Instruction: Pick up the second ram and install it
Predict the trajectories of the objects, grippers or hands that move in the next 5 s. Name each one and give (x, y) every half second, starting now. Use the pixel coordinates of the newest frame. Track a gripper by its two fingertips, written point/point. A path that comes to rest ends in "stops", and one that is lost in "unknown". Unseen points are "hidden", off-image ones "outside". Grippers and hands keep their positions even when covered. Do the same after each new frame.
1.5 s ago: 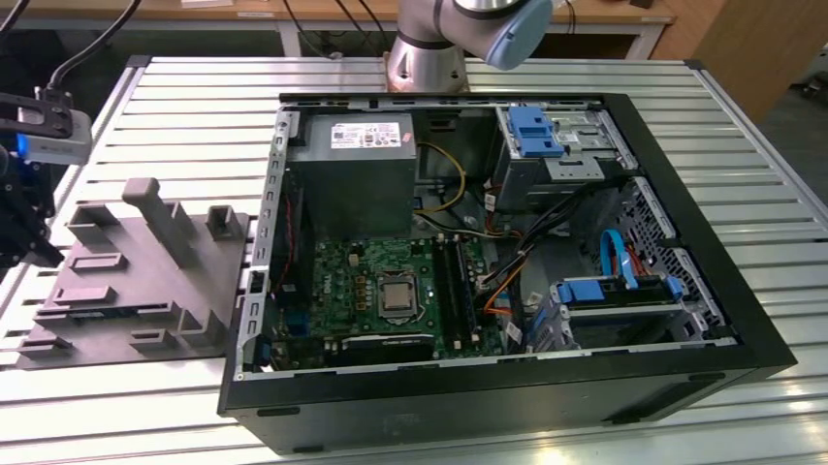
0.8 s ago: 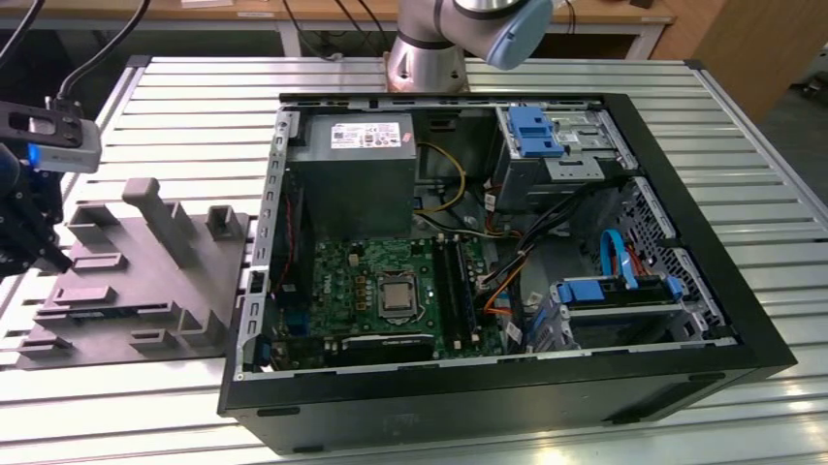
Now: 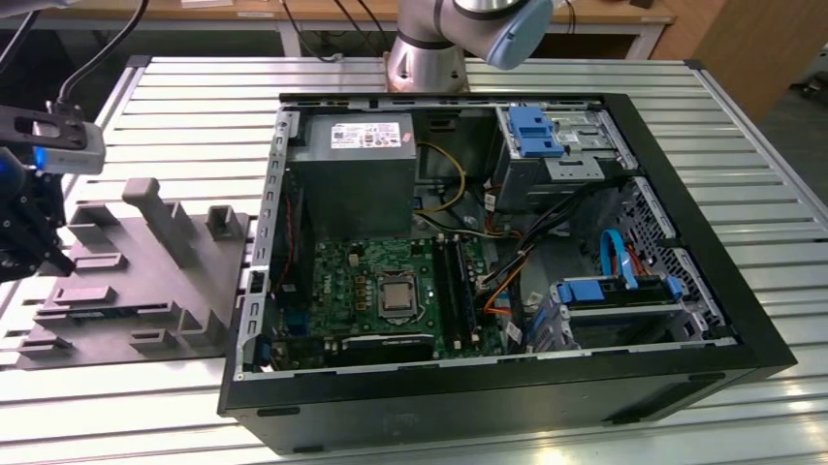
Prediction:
gripper: (67, 273)/(67, 274) (70, 276)/(70, 276) (72, 280)/(72, 281) (75, 286)/(75, 286) (77, 289)/(77, 289) (79, 293)/(79, 293) (83, 296)/(83, 296) (85, 299)/(85, 299) (87, 299)/(87, 299) stops

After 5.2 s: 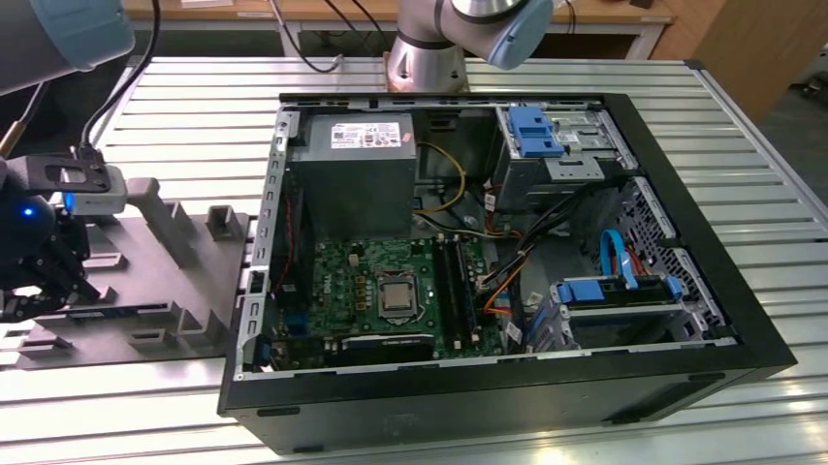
gripper: (92, 302)/(92, 302) (92, 302)/(92, 302) (94, 304)/(93, 304) (93, 305)/(93, 305) (94, 306)/(94, 306) (97, 307)/(97, 307) (98, 307)/(98, 307) (98, 307)/(98, 307) (101, 300)/(95, 314) (103, 297)/(93, 319) (102, 301)/(92, 323)

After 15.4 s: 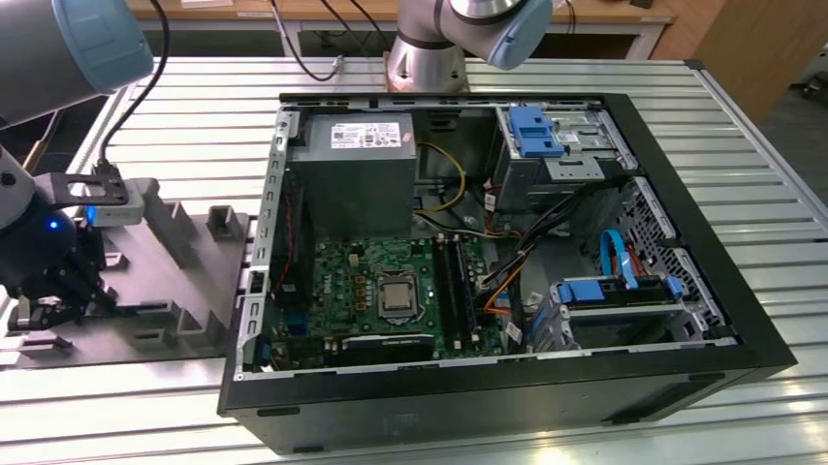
RAM stick: (105, 313) (105, 312) (105, 311) (105, 310) (105, 310) (104, 308) (103, 307) (103, 307) (101, 306) (97, 304) (92, 297)
gripper: (108, 311)/(108, 312) (108, 310)/(108, 311) (108, 309)/(108, 310) (109, 308)/(109, 309) (109, 307)/(109, 308) (109, 307)/(109, 308) (108, 307)/(108, 308) (108, 307)/(108, 308) (107, 306)/(106, 307) (102, 302)/(102, 303) (96, 296)/(96, 298)

